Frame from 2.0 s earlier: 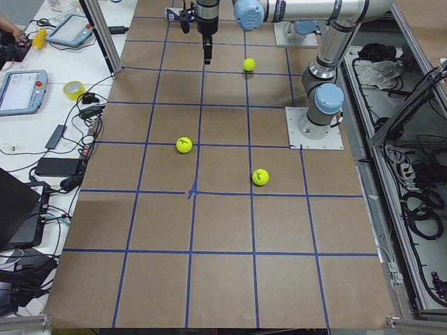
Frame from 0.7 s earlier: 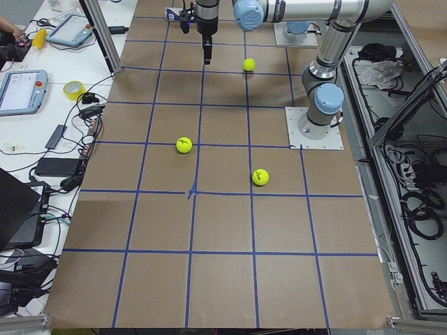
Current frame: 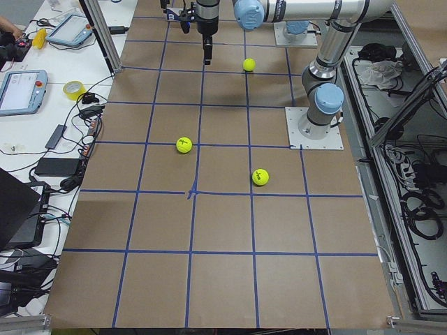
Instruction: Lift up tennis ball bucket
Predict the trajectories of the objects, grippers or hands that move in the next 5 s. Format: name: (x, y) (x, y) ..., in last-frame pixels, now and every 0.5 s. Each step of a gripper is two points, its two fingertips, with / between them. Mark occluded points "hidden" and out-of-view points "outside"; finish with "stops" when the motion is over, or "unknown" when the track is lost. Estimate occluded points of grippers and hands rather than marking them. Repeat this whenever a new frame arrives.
clear tennis ball can with white label: (181, 15) (181, 15) (181, 15) (181, 15) (182, 15) (182, 31) (183, 48) (187, 59) (191, 64) (194, 69) (192, 72)
robot's right gripper: (167, 14)/(170, 5) (168, 19)/(170, 11) (167, 21)/(170, 12) (168, 19)/(170, 12) (168, 22)/(167, 15) (176, 41)/(168, 34) (186, 62)/(173, 56) (194, 78)/(181, 75) (198, 82)/(185, 80) stops

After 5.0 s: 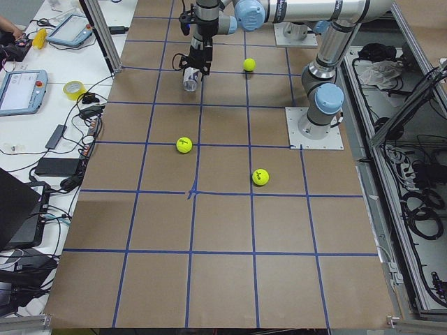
robot's left gripper: (208, 67)/(207, 52) (207, 67)/(206, 52) (204, 72)/(203, 57) (193, 80)/(192, 63) (187, 88)/(187, 70) (182, 91)/(181, 74) (184, 89)/(183, 72) (189, 85)/(185, 69) (189, 86)/(185, 69) (193, 86)/(189, 70) (197, 82)/(192, 67)
robot's right gripper: (202, 82)/(186, 78) (196, 61)/(180, 55) (192, 31)/(178, 23) (193, 7)/outside outside outside outside stops

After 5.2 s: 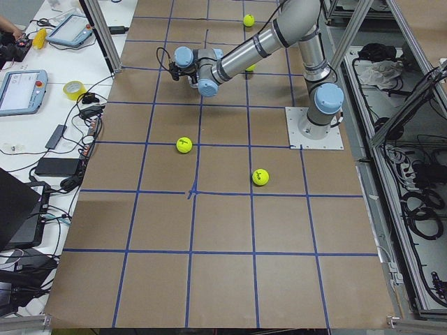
clear tennis ball can with white label: (193, 71) (185, 72) (176, 72) (168, 73) (170, 71) (172, 70) (175, 69) (177, 68) stops
robot's left gripper: (196, 80)/(193, 68) (187, 71)/(185, 66) (174, 59)/(174, 58) (165, 59)/(165, 58) (167, 57)/(167, 57) (170, 57)/(170, 56) (173, 57)/(173, 57) (175, 59)/(174, 52) (176, 47)/(175, 34) (180, 46)/(180, 33) (192, 59)/(192, 45)

